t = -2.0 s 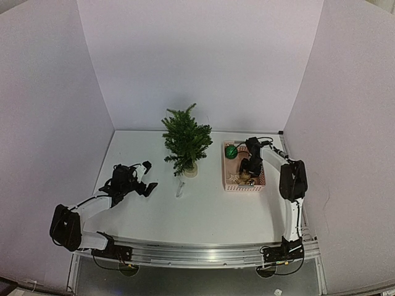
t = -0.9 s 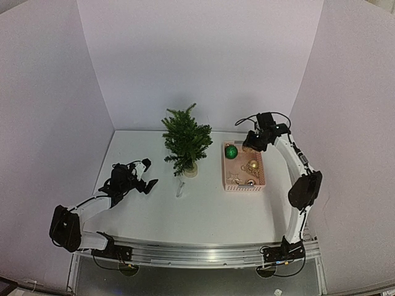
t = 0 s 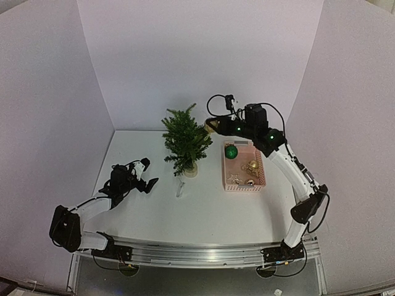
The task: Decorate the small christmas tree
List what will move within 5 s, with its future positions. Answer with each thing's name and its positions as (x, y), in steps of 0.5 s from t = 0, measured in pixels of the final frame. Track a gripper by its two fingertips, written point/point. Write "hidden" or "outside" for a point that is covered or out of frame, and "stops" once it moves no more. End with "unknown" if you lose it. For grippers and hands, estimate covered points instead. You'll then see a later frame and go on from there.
left gripper: (159, 178)/(147, 167) (158, 178)/(147, 167) (158, 179)/(147, 168) (159, 179)/(147, 168) (159, 179)/(147, 168) (159, 179)/(147, 168) (159, 179)/(148, 168) (160, 176)/(149, 165) (177, 161)/(169, 149) (194, 147)/(188, 135) (201, 144)/(195, 134)
right gripper: (206, 121)/(215, 130) (207, 120)/(214, 129) (207, 119)/(214, 128) (207, 120)/(213, 129) (206, 124)/(213, 134) (207, 127)/(214, 137) stops

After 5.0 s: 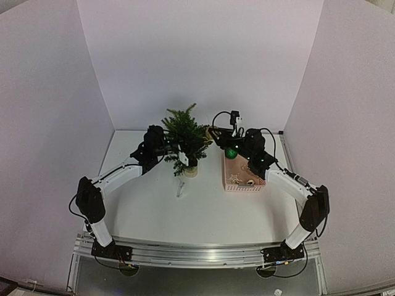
tan twine ball ornament: (212, 133) (212, 134) (212, 134) (213, 133) (214, 133) (215, 132) (215, 139) (213, 142) (212, 143) (211, 144) (210, 146)
right gripper: (209, 128)/(215, 139) (209, 129)/(215, 139) (209, 129)/(215, 139) (210, 129)/(217, 139) (211, 128)/(217, 139) (212, 126)/(218, 138) (210, 129)/(217, 145) (212, 130)/(219, 146) (213, 130)/(219, 146) (211, 133)/(218, 149) (208, 138)/(217, 153)

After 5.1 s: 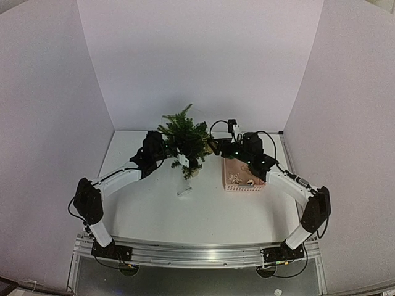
tan twine ball ornament: (210, 147) (211, 148) (213, 151) (213, 150) (210, 153) stops
left gripper: (198, 142)/(196, 139) (198, 142)/(196, 139) (197, 142)/(195, 140) (196, 145)/(192, 137) (193, 145)/(187, 133) (192, 144)/(186, 132) (187, 134)/(182, 122) (176, 130)/(169, 115) (158, 131)/(145, 114) (158, 135)/(144, 119) (158, 136)/(145, 120)
right gripper: (207, 140)/(216, 154) (205, 145)/(215, 158) (207, 150)/(217, 162) (205, 150)/(215, 162) (216, 139)/(225, 154) (221, 136)/(229, 151) (235, 139)/(238, 150) (232, 138)/(230, 149) (230, 141)/(229, 152) (229, 143)/(228, 154) (228, 145)/(227, 155)

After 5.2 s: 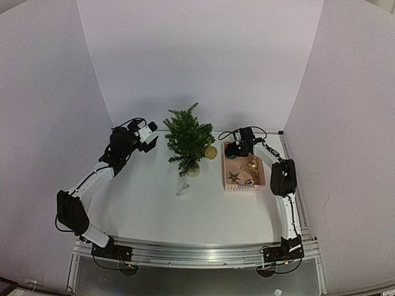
green glitter ball ornament: (231, 152) (236, 148) (240, 146) (223, 153) (199, 161) (196, 159) stops
left gripper: (158, 136)/(145, 121) (159, 138)/(146, 123) (162, 141)/(148, 125) (170, 151)/(162, 137) (180, 163)/(178, 148) (184, 162)/(182, 150) (185, 161)/(184, 151) (184, 161)/(183, 152) (183, 158)/(183, 153) stops
right gripper: (228, 146)/(226, 155) (234, 143)/(232, 153) (238, 141)/(236, 151) (222, 147)/(220, 157) (197, 153)/(194, 165) (194, 152)/(190, 163) stops

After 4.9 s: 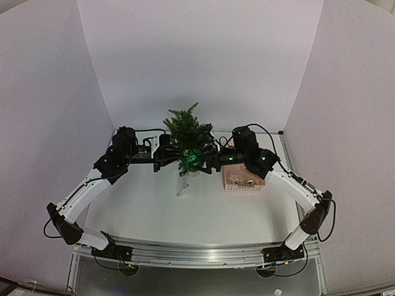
left gripper: (183, 156)/(183, 154) (183, 155)/(183, 153) (182, 154)/(181, 153) (182, 155)/(181, 151) (183, 157)/(181, 148) (184, 158)/(182, 146) (188, 155)/(186, 148) (187, 156)/(186, 150) (187, 157)/(186, 152) (186, 155)/(186, 153) (185, 151)/(185, 149)

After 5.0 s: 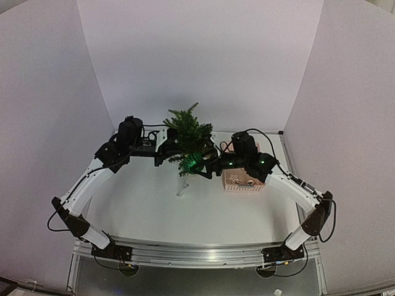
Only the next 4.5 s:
green glitter ball ornament: (193, 163) (184, 169) (180, 169) (183, 170) (182, 169) (178, 167) (176, 168) (177, 171) (180, 178) (180, 175)
left gripper: (186, 151)/(186, 149) (181, 154)/(181, 152) (180, 155)/(180, 154) (180, 156)/(180, 154) (179, 157)/(179, 155) (179, 157)/(179, 155) (179, 156)/(179, 154) (180, 159)/(180, 157) (181, 166)/(181, 164) (181, 164)/(181, 162)
right gripper: (193, 155)/(191, 169) (192, 152)/(191, 166) (188, 153)/(188, 162) (185, 154)/(185, 161) (182, 154)/(182, 161) (180, 155)/(180, 161) (180, 157)/(180, 161) (182, 160)/(182, 163) (187, 164)/(187, 167) (187, 163)/(187, 165)

